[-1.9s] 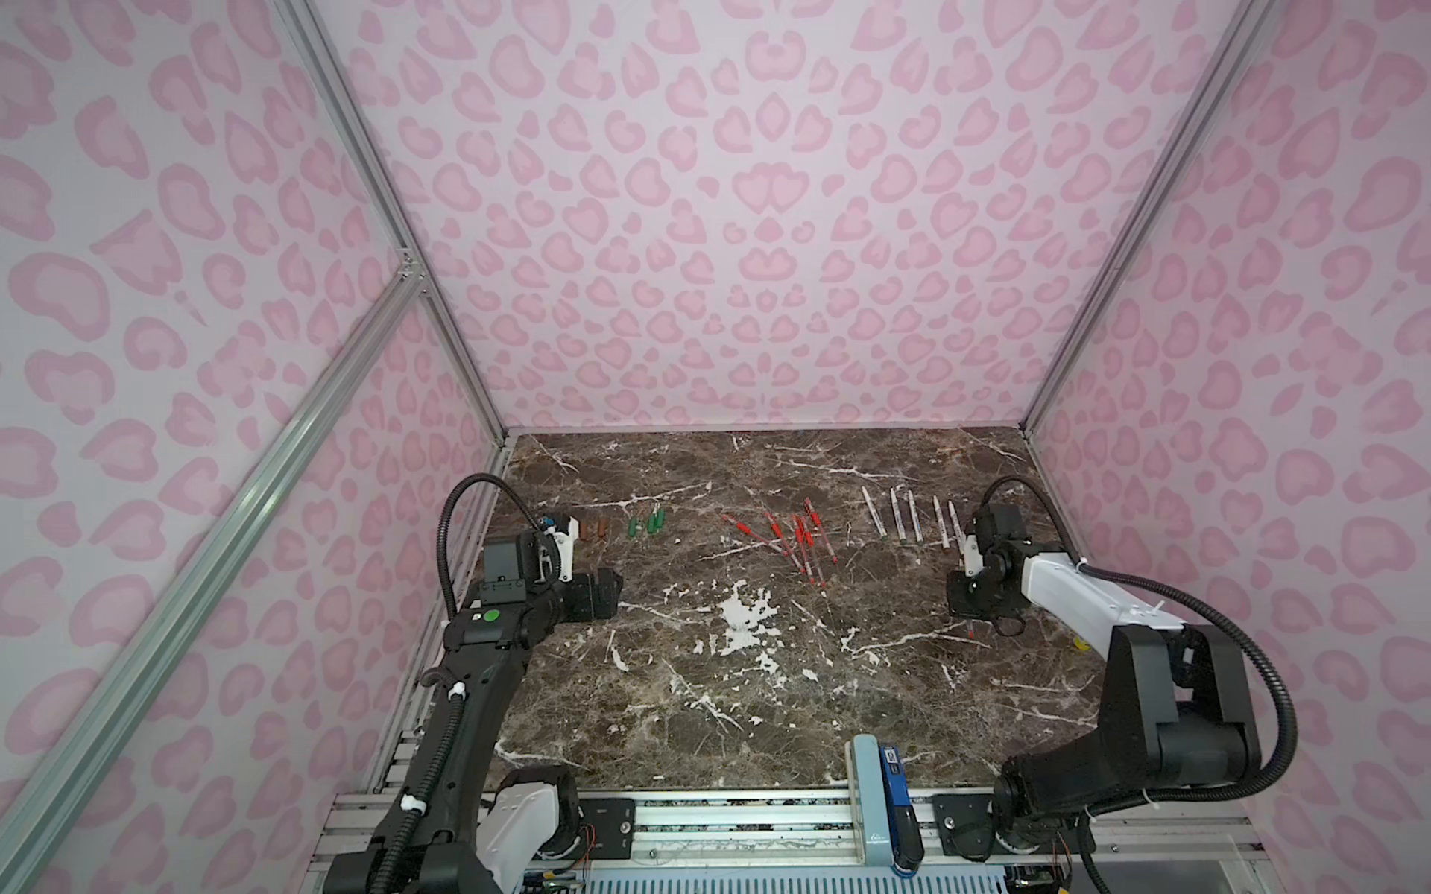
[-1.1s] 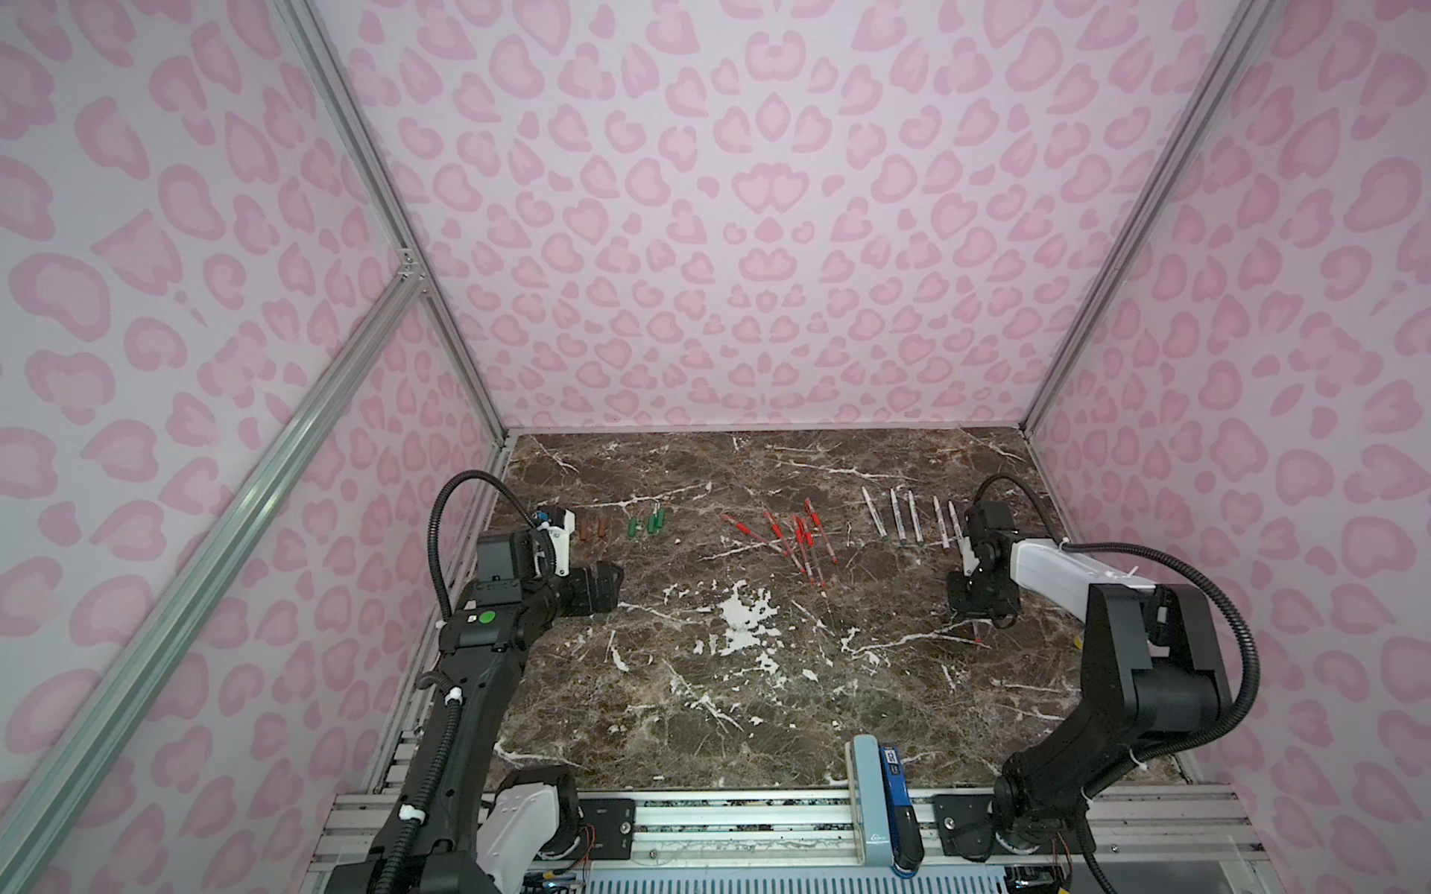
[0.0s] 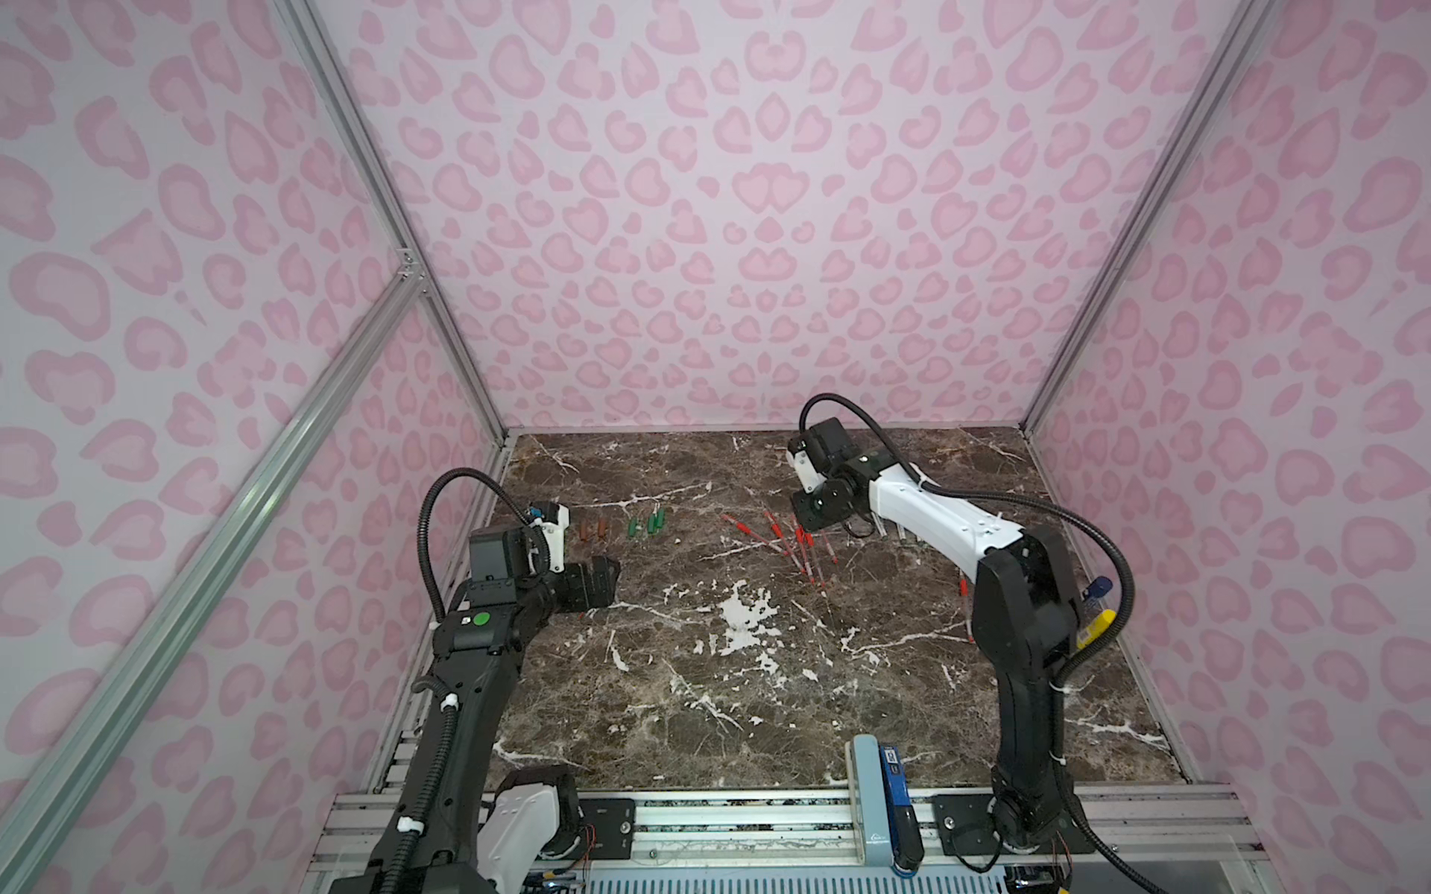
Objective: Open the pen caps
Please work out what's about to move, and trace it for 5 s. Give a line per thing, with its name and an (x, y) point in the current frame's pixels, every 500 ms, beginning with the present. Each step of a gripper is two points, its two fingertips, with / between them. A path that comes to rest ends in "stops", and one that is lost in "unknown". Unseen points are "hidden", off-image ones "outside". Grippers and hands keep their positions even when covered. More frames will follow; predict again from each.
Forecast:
red and clear pen: (762, 539) (762, 539) (762, 539) (757, 540) (731, 564) (698, 586) (687, 589) (682, 590) (686, 595) (718, 611) (767, 614)
red pen cap: (733, 521) (733, 521) (733, 521) (733, 521) (713, 536) (684, 554) (672, 558) (667, 558) (659, 556) (638, 555) (621, 580)
left gripper: (619, 565)/(613, 590) (619, 567)/(613, 592) (619, 568)/(613, 592) (614, 532)/(607, 557) (653, 533)/(646, 553) (684, 539)/(677, 555) (679, 541)/(674, 554) (674, 544)/(670, 554) (663, 546)/(661, 553) (643, 548)/(641, 555) (628, 575)/(626, 582)
right gripper: (796, 516)/(809, 505) (746, 524)/(759, 513) (739, 532)/(751, 523) (745, 538)/(753, 532) (724, 563)/(731, 557) (692, 586)/(698, 579) (680, 589)/(687, 582) (675, 591)/(682, 584) (677, 597)/(684, 590) (710, 614)/(716, 607) (760, 616)/(767, 610)

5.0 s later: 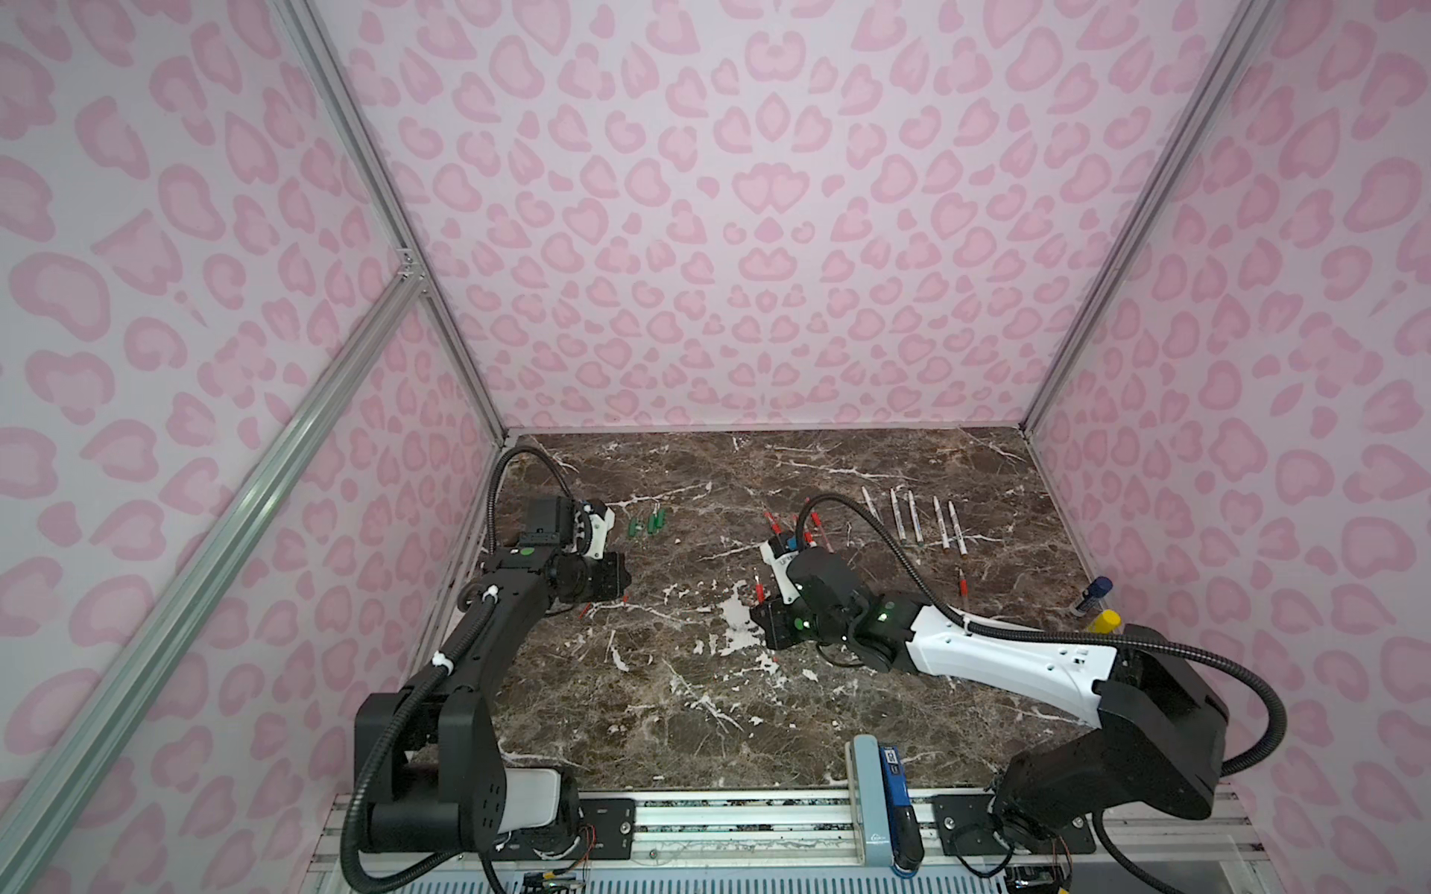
red and clear pen: (762, 615) (828, 610) (886, 606) (911, 606) (937, 599) stops
right gripper: (756, 617)/(762, 610) (820, 611)/(827, 605) (877, 606)/(884, 601) (902, 608)/(908, 603) (928, 602)/(935, 597) (935, 597)/(942, 593) (938, 600)/(948, 595) (934, 594)/(948, 586) (928, 581)/(943, 572) (891, 557)/(907, 548) (808, 530)/(824, 521)

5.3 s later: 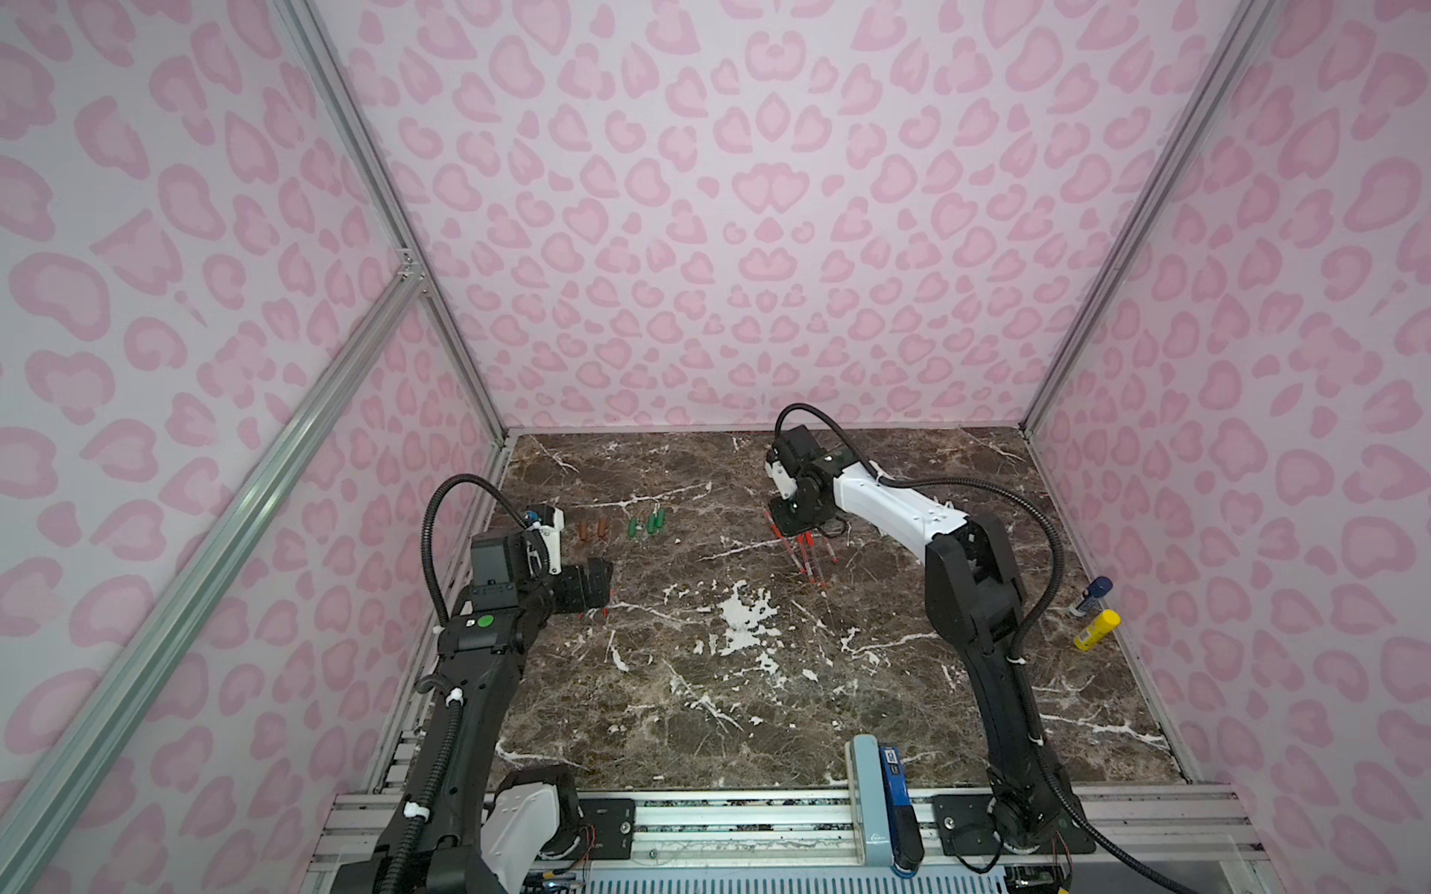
red and clear pen: (787, 548) (787, 548) (785, 548) (769, 557) (733, 568) (702, 578) (696, 577) (691, 578) (691, 588) (710, 618) (758, 612)
red pen cap: (771, 519) hidden (767, 519) (749, 521) (715, 525) (686, 542) (680, 541) (677, 542) (675, 549) (670, 543) (659, 550)
left gripper: (613, 568)/(608, 592) (613, 567)/(608, 592) (615, 563)/(608, 588) (613, 525)/(606, 552) (680, 516)/(666, 536) (694, 527)/(681, 545) (691, 527)/(680, 543) (688, 531)/(677, 544) (681, 541)/(677, 548) (676, 529)/(672, 536) (665, 538)/(661, 544)
right gripper: (774, 525)/(789, 516) (771, 540)/(786, 533) (771, 545)/(780, 541) (762, 552)/(769, 548) (729, 568)/(736, 561) (695, 580)/(702, 574) (689, 579)/(696, 572) (684, 580)/(690, 573) (682, 592)/(689, 585) (701, 619)/(708, 612) (750, 615)/(756, 609)

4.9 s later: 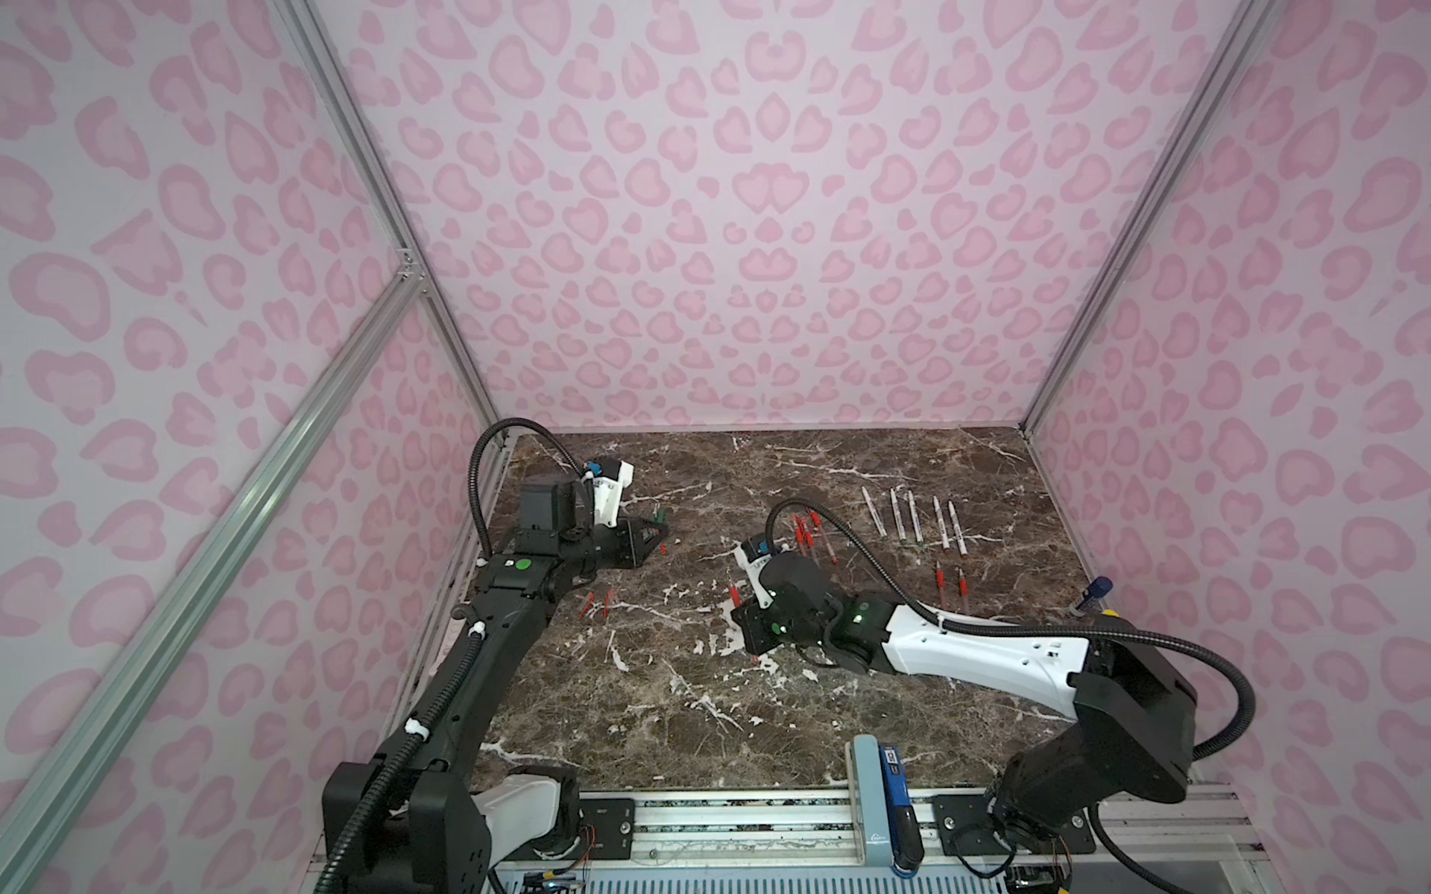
red and clear pen: (745, 615) (814, 601) (859, 601) (877, 605) (897, 600) (916, 583) (927, 580) stops
red pen cap: (662, 541) (646, 588) (637, 597) stops
left gripper: (669, 527)/(664, 534) (651, 579)/(648, 586) (642, 586)/(640, 592) (644, 582)/(640, 594) (644, 572)/(640, 591) (645, 579)/(638, 603) (637, 576)/(630, 601) (634, 572)/(628, 596) stops
right gripper: (736, 619)/(742, 612) (805, 599)/(812, 595) (850, 601)/(856, 597) (868, 605)/(875, 600) (888, 599)/(895, 594) (907, 582)/(914, 578) (918, 575)/(925, 571) (911, 581)/(921, 575) (903, 574)/(919, 565) (887, 556)/(902, 547) (808, 533)/(824, 524)

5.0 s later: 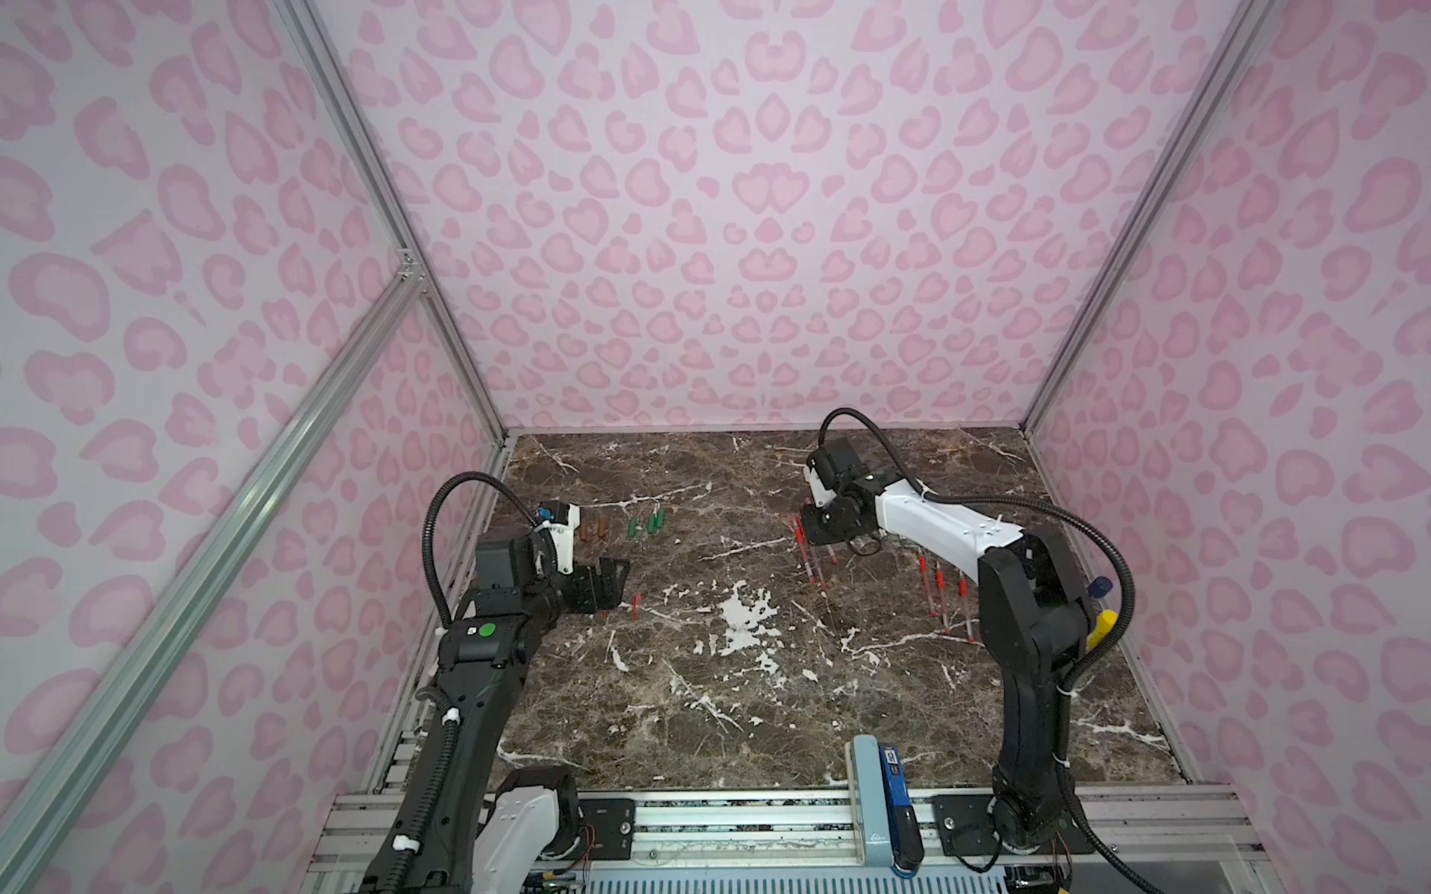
red and clear pen: (805, 554) (804, 554) (803, 554) (794, 554) (749, 568) (695, 577) (689, 577) (682, 577) (689, 584) stops
red pen cap: (796, 525) (795, 525) (794, 525) (783, 521) (736, 527) (684, 539) stops
left gripper: (628, 568)/(622, 592) (627, 562)/(620, 588) (626, 557)/(618, 583) (637, 525)/(626, 552) (684, 521)/(669, 543) (693, 530)/(682, 545) (690, 529)/(681, 541) (686, 527)/(680, 536) (680, 523)/(673, 535) stops
right gripper: (803, 532)/(818, 523) (799, 540)/(812, 533) (795, 549)/(805, 543) (787, 548)/(796, 543) (742, 568)/(749, 563) (686, 574)/(693, 568) (679, 578)/(686, 571) (671, 581)/(680, 574) (676, 592)/(684, 584) stops

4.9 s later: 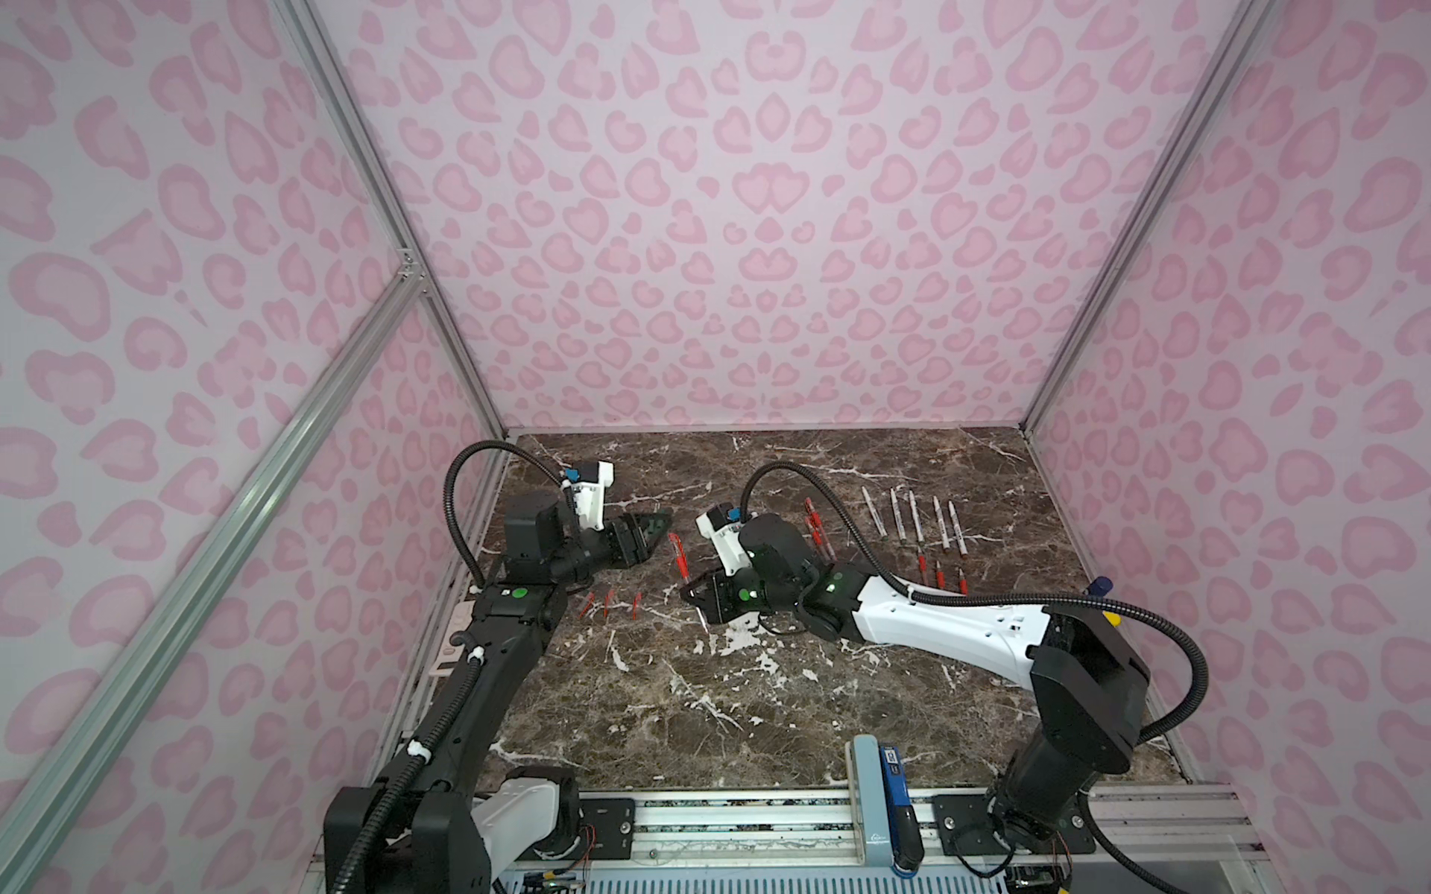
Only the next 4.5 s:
red and clear pen: (693, 590) (684, 583) (686, 583) (709, 615) (767, 608) (852, 593) (897, 599) (909, 594) (908, 586) (903, 582)
red pen cap: (675, 545) (675, 545) (675, 543) (661, 530) (658, 553) (663, 586) stops
left gripper: (671, 516)/(660, 539) (684, 532)/(675, 545) (680, 530)/(675, 536) (665, 520)/(661, 527) (662, 544)/(659, 551) (666, 573)/(664, 582) (665, 580)/(660, 595) (666, 567)/(660, 586) (644, 552)/(639, 577) (632, 546)/(626, 573)
right gripper: (682, 595)/(691, 586) (673, 586)/(682, 579) (675, 590)/(684, 581) (698, 620)/(707, 613) (756, 611)/(765, 606) (843, 595)/(852, 591) (886, 605)/(895, 601) (901, 601)/(910, 596) (902, 588)/(911, 583) (894, 577)/(905, 571)

